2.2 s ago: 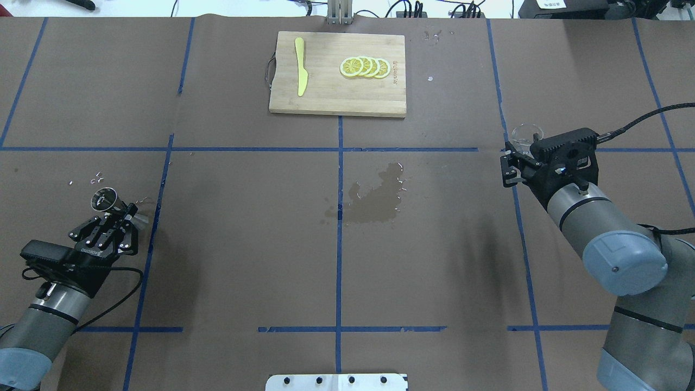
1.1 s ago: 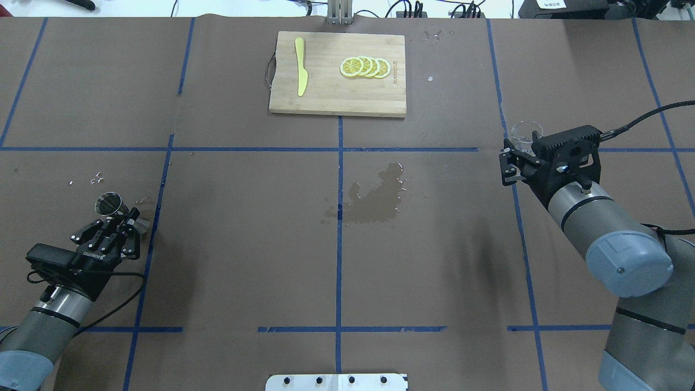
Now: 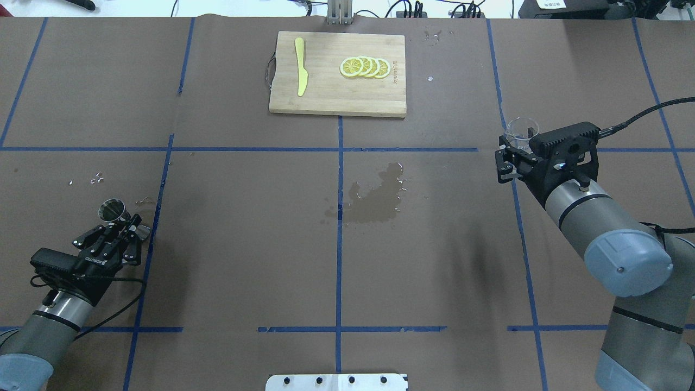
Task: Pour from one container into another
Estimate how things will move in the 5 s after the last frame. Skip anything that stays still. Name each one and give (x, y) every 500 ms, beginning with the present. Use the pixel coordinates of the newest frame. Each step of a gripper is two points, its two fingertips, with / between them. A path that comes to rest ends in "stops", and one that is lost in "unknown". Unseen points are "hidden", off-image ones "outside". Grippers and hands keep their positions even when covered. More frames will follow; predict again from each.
small clear glass cup: (519, 135) (519, 134) (519, 133) (517, 132) (521, 132) (524, 133) (527, 141) (529, 169) (533, 196) (541, 213) (545, 223)
robot's left gripper: (132, 213)/(141, 215) (132, 214)/(141, 216) (130, 214)/(145, 218) (124, 214)/(147, 221) (106, 228)/(138, 243) (70, 258)/(96, 282) (7, 253)/(38, 281) outside outside outside outside/(0, 185)
robot's right gripper: (503, 139)/(528, 132) (502, 138)/(528, 131) (502, 137)/(527, 130) (499, 136)/(525, 129) (498, 135)/(524, 128) (499, 135)/(524, 128) (515, 141)/(540, 137) (515, 166)/(539, 163) (518, 189)/(540, 187) (523, 211)/(545, 210) (527, 218)/(549, 217)

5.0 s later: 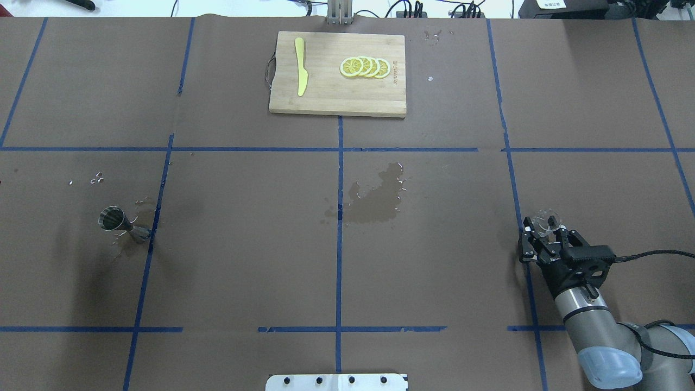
robot's left gripper: outside/(0, 185) outside outside outside outside outside outside outside outside outside outside
robot's right gripper: (527, 219)/(549, 217) (527, 221)/(549, 220) (520, 226)/(555, 224) (516, 232)/(555, 229) (539, 250)/(579, 245) (559, 262)/(599, 258) (598, 242)/(638, 237) (656, 199)/outside outside outside outside

